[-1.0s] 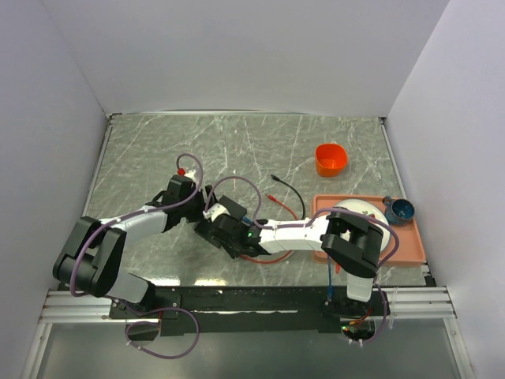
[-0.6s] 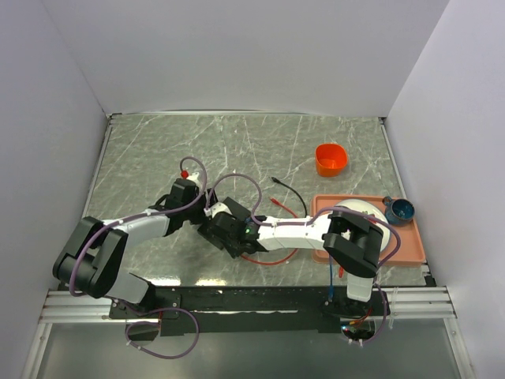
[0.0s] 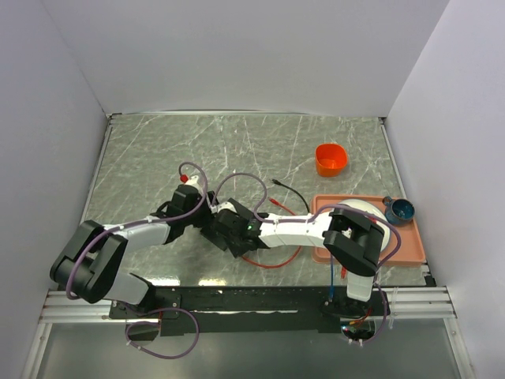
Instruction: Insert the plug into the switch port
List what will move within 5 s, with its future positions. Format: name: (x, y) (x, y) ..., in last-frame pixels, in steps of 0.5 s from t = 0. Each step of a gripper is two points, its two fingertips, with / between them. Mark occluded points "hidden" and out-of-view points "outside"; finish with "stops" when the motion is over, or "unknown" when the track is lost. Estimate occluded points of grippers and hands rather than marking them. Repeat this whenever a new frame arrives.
black network switch: (227, 224) (230, 226) (233, 228) (235, 229) (236, 230) (239, 230) (243, 230) stops
red network cable: (279, 235) (281, 236) (284, 238) (286, 238) (287, 238) (289, 238) (292, 238) stops
red network cable: (301, 238) (303, 238) (306, 238) (308, 238) (310, 238) (312, 237) (315, 236) stops
black network cable: (289, 211) (290, 212) (291, 212) (291, 212) (291, 212) (292, 212) (294, 212) (298, 212) stops
blue network cable: (309, 244) (310, 244) (311, 244) (313, 244) (314, 244) (317, 243) (322, 241) stops
robot's left gripper: (213, 219)/(228, 216) (217, 221)/(231, 218) (218, 223)/(231, 219) (220, 226)/(234, 222) (222, 229)/(236, 225) (224, 229)/(239, 225) (230, 228)/(245, 226) (233, 227)/(248, 225) stops
robot's right gripper: (237, 249)/(237, 249) (241, 250)/(241, 250) (244, 251)/(244, 251) (248, 251)/(248, 251) (251, 252)/(251, 252) (253, 252)/(253, 252) (259, 252)/(259, 252) stops

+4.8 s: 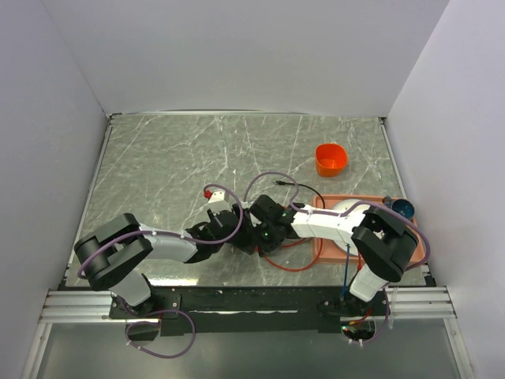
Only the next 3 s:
black network switch: (246, 228) (241, 229) (235, 228) stops
red network cable: (295, 238) (290, 237) (282, 233) (278, 231) stops
red network cable: (318, 236) (313, 238) (308, 234) stops
black network cable: (301, 212) (297, 210) (290, 207) (287, 206) stops
blue network cable: (325, 241) (321, 242) (317, 239) stops
robot's left gripper: (236, 225)/(251, 222) (225, 228)/(247, 225) (216, 230)/(240, 226) (207, 234)/(232, 229) (207, 216)/(233, 213) (205, 195)/(231, 195) (208, 195)/(235, 195)
robot's right gripper: (260, 253)/(260, 253) (253, 253)/(254, 252) (242, 246)/(247, 243) (234, 240)/(244, 233) (231, 229)/(249, 216) (247, 208)/(267, 194) (264, 206)/(288, 194)

